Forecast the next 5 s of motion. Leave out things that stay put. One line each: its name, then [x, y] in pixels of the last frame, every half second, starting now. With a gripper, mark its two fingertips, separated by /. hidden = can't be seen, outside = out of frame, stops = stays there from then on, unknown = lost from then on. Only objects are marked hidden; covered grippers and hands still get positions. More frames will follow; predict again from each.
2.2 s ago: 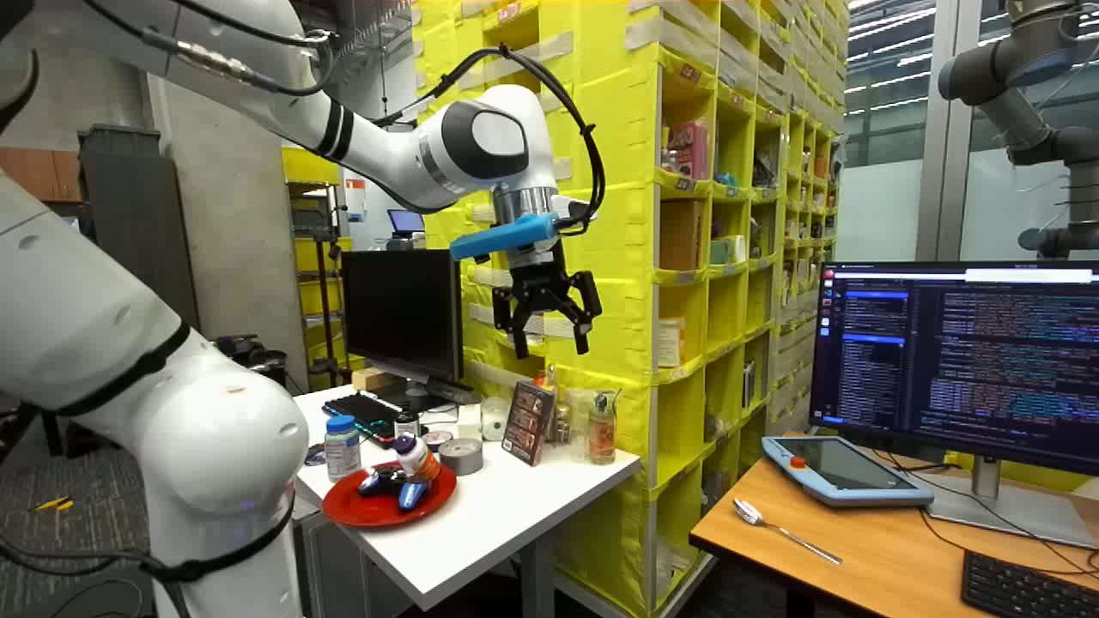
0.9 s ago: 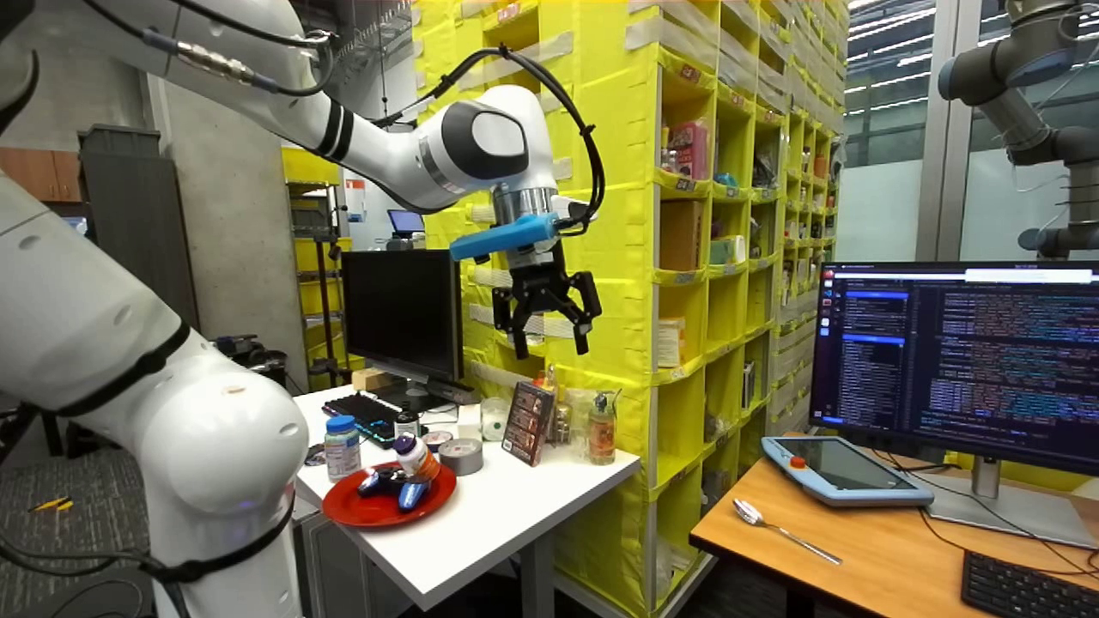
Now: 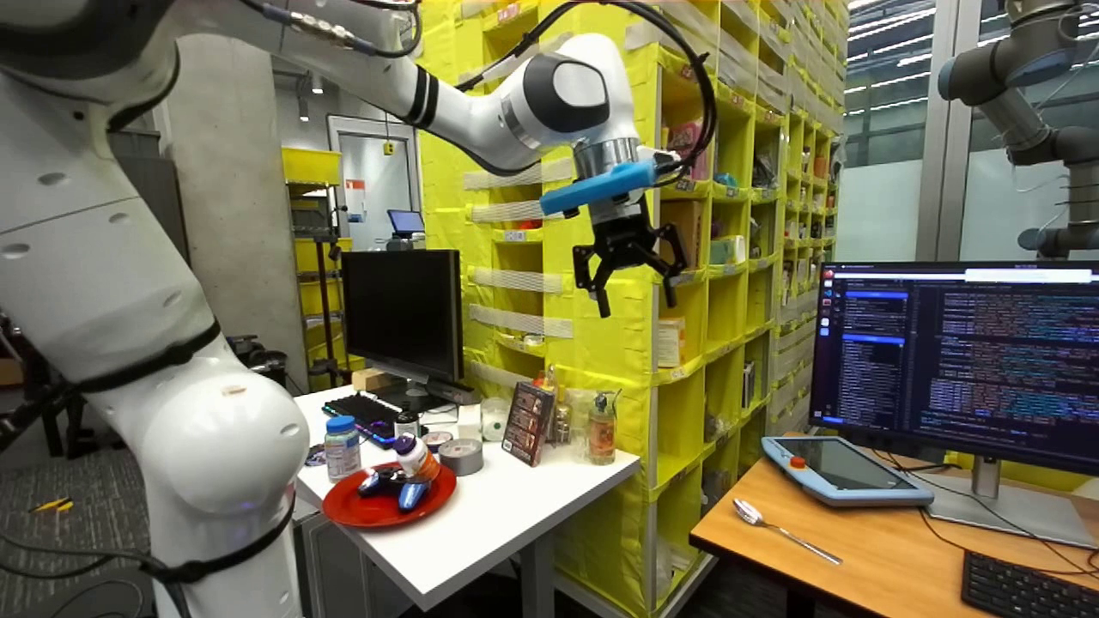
gripper: [673, 314]/[612, 322] [743, 297]/[678, 303] [840, 341]/[764, 342] [1012, 374]/[907, 378] [1057, 362]/[960, 378] [1065, 320]/[997, 356] [1061, 298]/[1009, 339] [1064, 297]/[1011, 339] [1064, 298]/[1012, 339] [1064, 297]/[1012, 339] [1056, 307]/[1004, 347]

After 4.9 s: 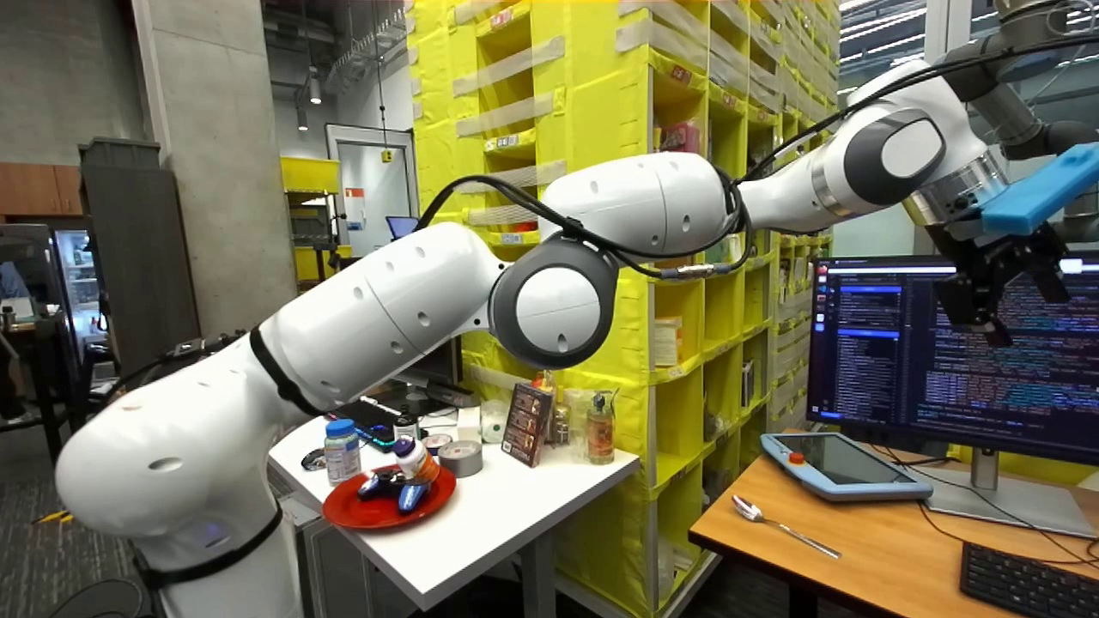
gripper: [1060, 303]/[1008, 344] [981, 341]/[934, 369] [909, 349]/[875, 371] [895, 372]/[868, 392] [879, 394]/[855, 413] [864, 424]/[842, 443] [851, 449]/[828, 467] [838, 458]/[814, 475] [839, 459]/[815, 476] [837, 461]/[814, 478] [812, 470]/[792, 486]

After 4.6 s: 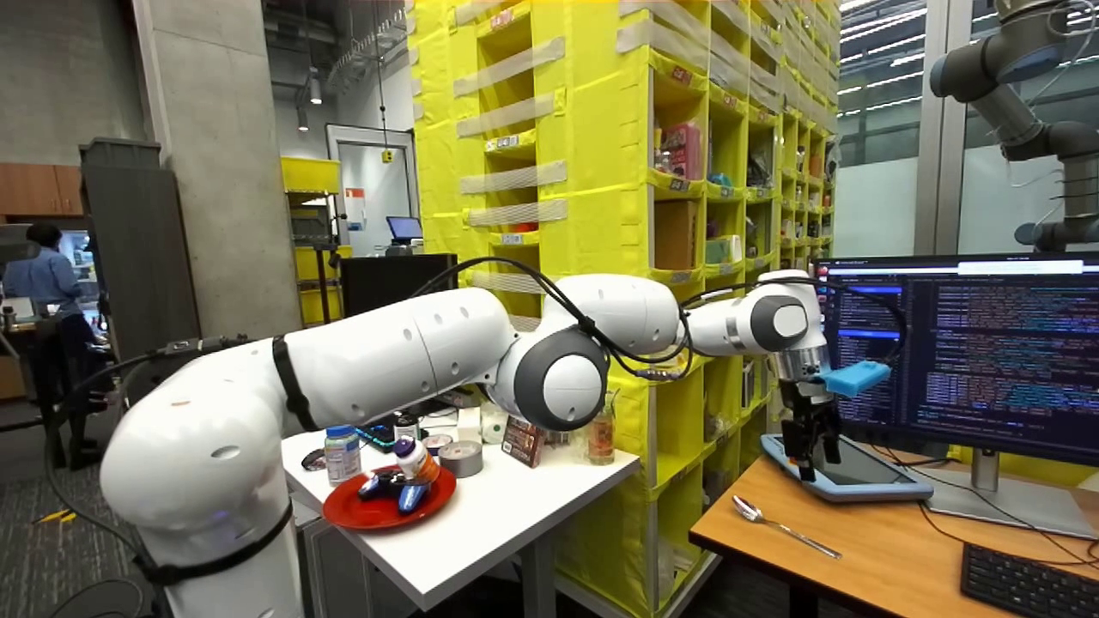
gripper: [834, 463]/[811, 480] [807, 470]/[788, 487] [791, 483]/[774, 498] [775, 505]/[760, 519] [776, 502]/[761, 518] [768, 520]/[753, 536] [766, 518]/[751, 535] [771, 511]/[755, 529] [775, 501]/[760, 520] stops

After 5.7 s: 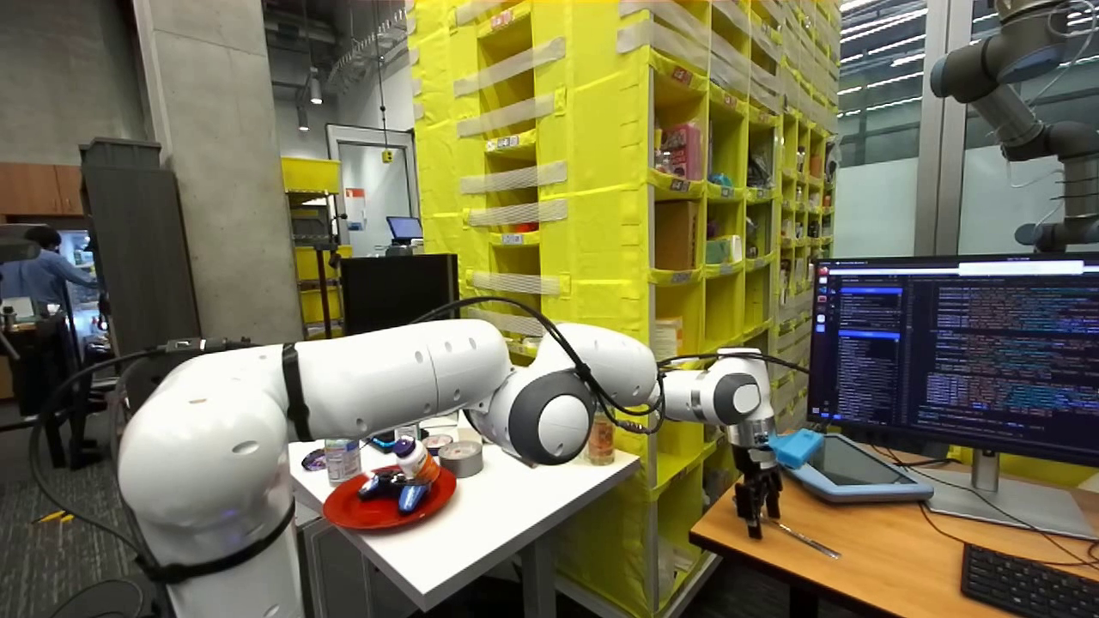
metal spoon: [781, 527] [780, 528] [778, 530] [783, 528] [791, 524] [800, 520] [802, 512] [794, 498] [783, 496] [831, 515] [817, 511]
gripper: [774, 517]/[757, 537] [771, 520]/[759, 536] [768, 525]/[765, 529] [767, 526]/[766, 528] [773, 526]/[772, 528] [788, 518]/[786, 520] [792, 513]/[792, 515] [784, 498]/[784, 499] [766, 494]/[766, 495] [822, 515]/[822, 517] [816, 513]/[815, 515]

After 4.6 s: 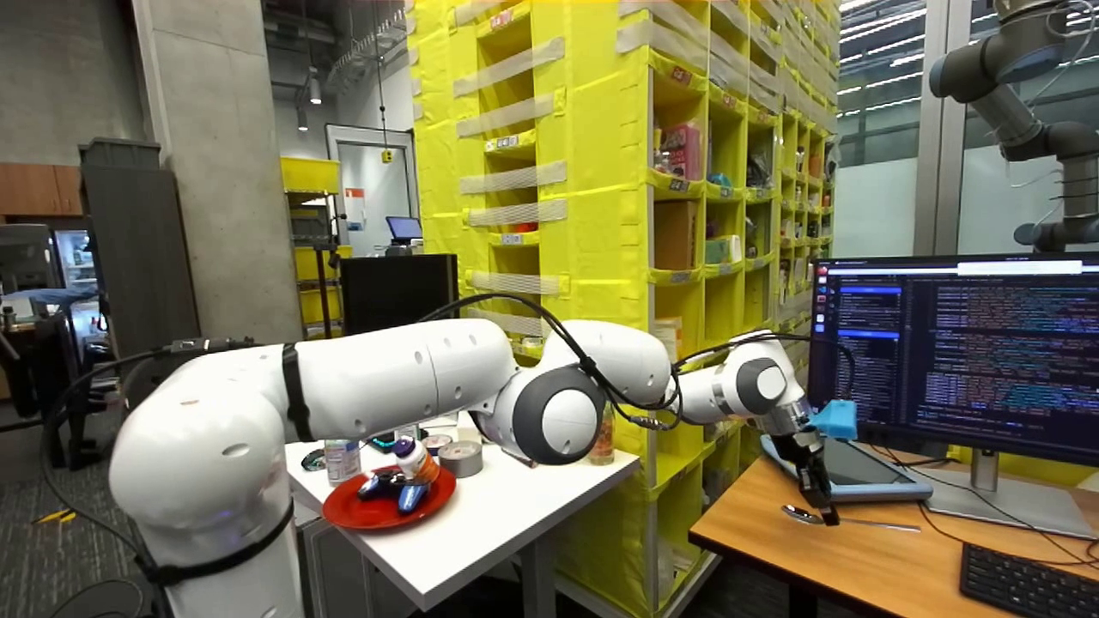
metal spoon: [845, 520] [809, 509] [756, 504] [731, 498] [721, 498] [725, 496] [729, 497] [732, 500] [733, 500] [817, 541] [872, 571]
gripper: [834, 520]/[833, 522] [803, 509]/[802, 511] [747, 501]/[746, 502] [723, 497]/[722, 498] [715, 496]/[713, 498] [719, 492]/[717, 493] [724, 493]/[721, 495] [724, 493]/[721, 495] [727, 494]/[724, 496] [804, 532]/[802, 534] [875, 572]/[872, 574]

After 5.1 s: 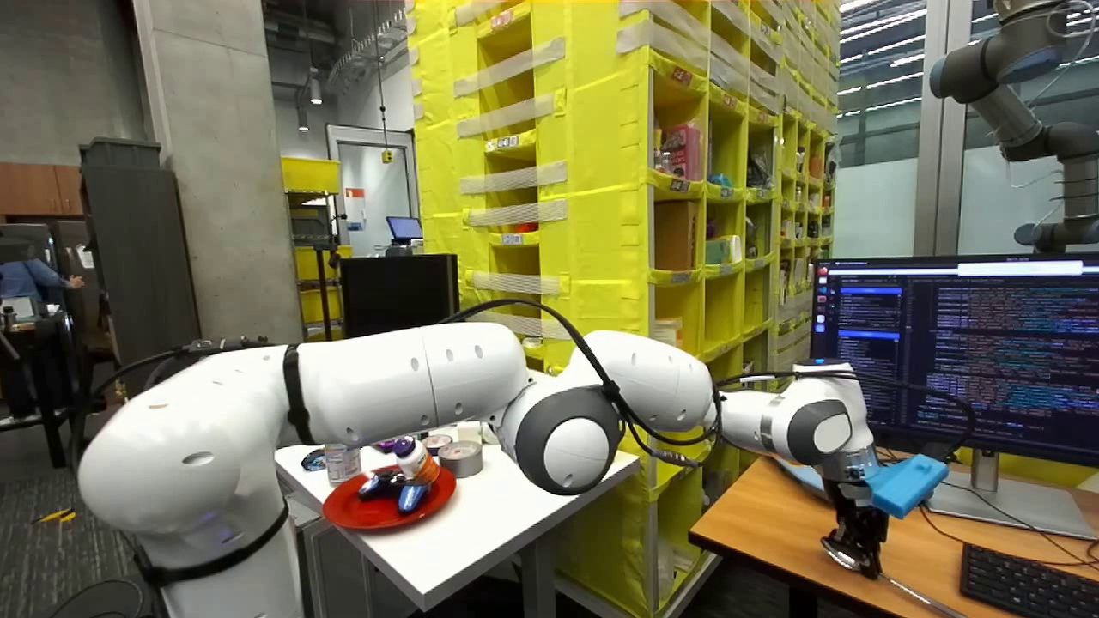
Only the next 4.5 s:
metal spoon: [886, 579] [891, 576] [884, 568] [884, 558] [883, 549] [879, 540] [862, 537] [846, 533] stops
gripper: [875, 573]/[873, 575] [879, 572]/[877, 575] [872, 564]/[870, 566] [883, 559]/[882, 561] [885, 553]/[884, 556] [867, 536]/[866, 539] [858, 531]/[858, 534] [833, 536]/[834, 539] [834, 528]/[834, 531] [845, 537]/[845, 539]

